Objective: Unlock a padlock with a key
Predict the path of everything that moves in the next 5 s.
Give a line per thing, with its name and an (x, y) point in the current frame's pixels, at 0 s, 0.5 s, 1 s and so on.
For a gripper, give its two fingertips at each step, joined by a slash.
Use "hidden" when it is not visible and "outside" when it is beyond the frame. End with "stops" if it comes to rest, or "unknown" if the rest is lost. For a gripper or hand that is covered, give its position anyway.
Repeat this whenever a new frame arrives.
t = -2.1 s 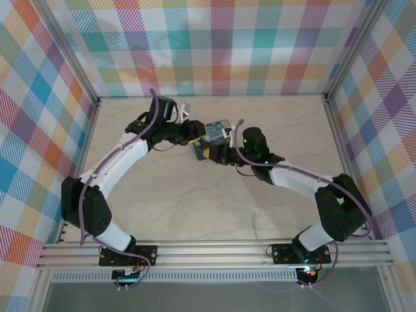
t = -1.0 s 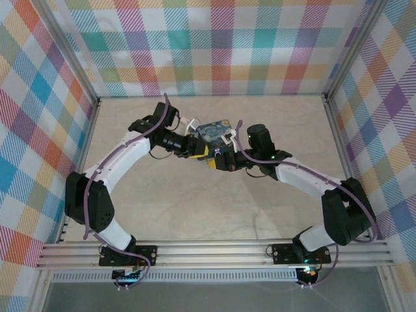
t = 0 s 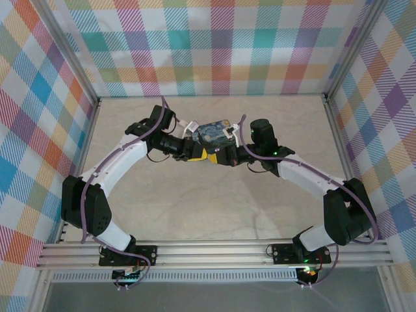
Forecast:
small silver keys: (207, 155) (206, 156) (205, 157) (205, 156) (205, 155) (205, 154) (204, 152) (203, 150) (208, 150) (233, 152) (250, 157)
robot's left gripper: (204, 156)/(206, 156) (204, 154)/(206, 154) (205, 155)/(206, 155) (205, 156)/(205, 156) (204, 150)/(204, 150) (204, 149)/(204, 149) (204, 149)/(204, 149) (203, 148)/(203, 148) (194, 145)/(199, 143) (194, 152)/(203, 150) (209, 161)/(226, 159)
robot's right gripper: (211, 156)/(211, 156) (209, 158)/(209, 158) (207, 158)/(207, 158) (207, 152)/(208, 152) (208, 153)/(208, 154) (204, 154)/(205, 154) (204, 150)/(204, 150) (204, 149)/(204, 149) (209, 149)/(209, 149) (235, 152)/(235, 152) (253, 158)/(253, 158)

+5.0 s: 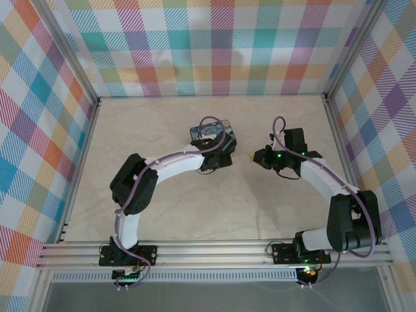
blue painted tin box: (213, 140) (213, 140) (213, 140) (224, 142) (218, 139) (216, 137) (213, 140) (211, 140) stops
small silver keys: (250, 157) (251, 156) (250, 157) (249, 160) (241, 163) (236, 157) (231, 152) (227, 152) (225, 152) stops
robot's left gripper: (209, 161)/(226, 158) (213, 158)/(225, 154) (215, 156)/(221, 155) (225, 156)/(231, 155) (220, 147)/(225, 144) (222, 141)/(227, 137) (218, 148)/(223, 143) (216, 145)/(220, 140) stops
robot's right gripper: (253, 157)/(253, 157) (255, 156)/(255, 156) (255, 157)/(255, 157) (252, 161)/(252, 161) (246, 163)/(246, 163) (239, 160)/(239, 160) (235, 150)/(235, 150) (231, 153)/(231, 153) (228, 152)/(228, 152) stops

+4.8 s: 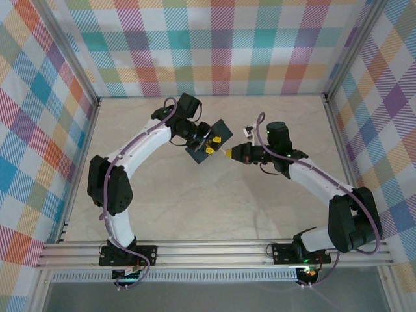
blue painted tin box: (209, 141) (208, 141) (207, 141) (205, 141) (204, 141) (203, 142) (202, 142) stops
small black padlock: (213, 145) (212, 145) (211, 144) (210, 144) (209, 145) (208, 145) (207, 145) stops
small silver keys: (224, 151) (222, 151) (220, 151) (218, 150) (219, 151) (219, 151) (218, 152) (218, 153) (217, 154) stops
robot's left gripper: (214, 146)/(218, 141) (214, 145)/(218, 140) (212, 147)/(216, 141) (211, 146)/(215, 141) (210, 145)/(214, 140) (209, 146)/(213, 141) stops
robot's right gripper: (227, 152)/(227, 152) (226, 152)/(226, 152) (225, 152)/(225, 152) (222, 150)/(222, 150) (224, 151)/(224, 151) (223, 150)/(223, 150) (222, 151)/(222, 151) (221, 152)/(221, 152) (219, 153)/(219, 153) (219, 151)/(219, 151) (219, 150)/(219, 150)

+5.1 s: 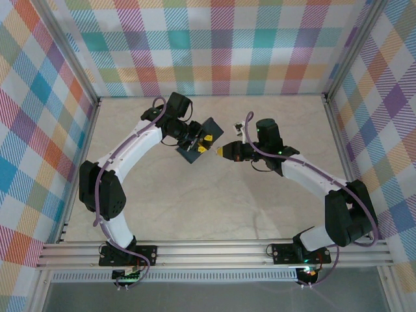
small silver keys: (215, 151) (214, 150) (212, 149) (211, 149) (210, 152) (209, 155) (208, 154) (207, 153) (205, 151) (206, 150) (206, 154)
robot's right gripper: (219, 150)/(219, 150) (217, 149)/(217, 149) (215, 145)/(215, 145) (220, 148)/(226, 147) (215, 151)/(219, 146) (211, 153)/(215, 144) (210, 151)/(213, 145) (209, 152)/(212, 145) (209, 148)/(210, 145) (211, 146)/(212, 144) (211, 151)/(215, 146)

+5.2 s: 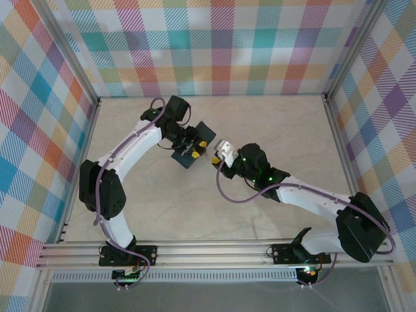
blue painted tin box: (194, 145) (197, 152) (199, 153) (200, 154) (204, 157) (211, 160) (216, 159) (218, 158) stops
small black padlock: (200, 150) (205, 158) (207, 159) (208, 157) (210, 156) (215, 155) (219, 153) stops
small silver keys: (206, 155) (211, 164) (212, 164) (212, 163) (214, 163) hidden hidden (229, 156) (229, 156) (230, 159) (231, 162)
robot's left gripper: (200, 151)/(204, 146) (203, 160)/(209, 156) (209, 161)/(214, 157) (202, 160)/(212, 152) (179, 139)/(190, 132) (186, 151)/(198, 148) (192, 157)/(204, 154) (191, 143)/(203, 140) (190, 135)/(202, 132) (190, 131)/(202, 129) (185, 132)/(198, 129)
robot's right gripper: (215, 155)/(220, 149) (218, 161)/(224, 157) (210, 160)/(215, 159) (211, 159)/(212, 159) (215, 157)/(216, 156) (219, 153)/(221, 152) (221, 152)/(222, 151) (222, 149)/(223, 150) (222, 147)/(225, 149) (227, 142)/(232, 143) (219, 149)/(226, 143)

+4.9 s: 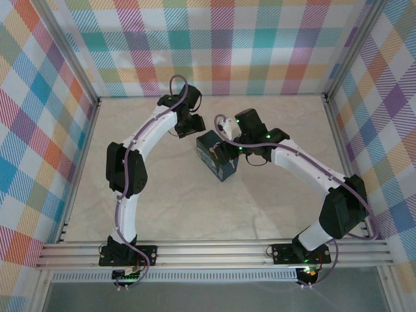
small black padlock: (221, 151) (220, 151) (220, 151) (224, 148) (224, 146) (222, 144) (220, 141) (248, 154) (265, 162) stops
small silver keys: (231, 162) (231, 162) (231, 162) (232, 159) (230, 156) (228, 155) (226, 151) (249, 162) (264, 170) stops
robot's left gripper: (188, 131)/(200, 129) (178, 132)/(190, 128) (177, 133)/(189, 129) (179, 136)/(191, 133) (185, 134)/(196, 130) (196, 133)/(207, 129) (197, 133)/(208, 129) (191, 124)/(202, 120) (181, 129)/(193, 125) stops
robot's right gripper: (218, 149)/(225, 143) (220, 151)/(227, 144) (221, 152)/(227, 146) (224, 148)/(229, 145) (224, 144)/(227, 144) (222, 142)/(225, 142) (222, 138)/(225, 138) (251, 139)/(255, 140) (262, 159)/(272, 162) (225, 141)/(245, 141) (212, 157)/(231, 150)

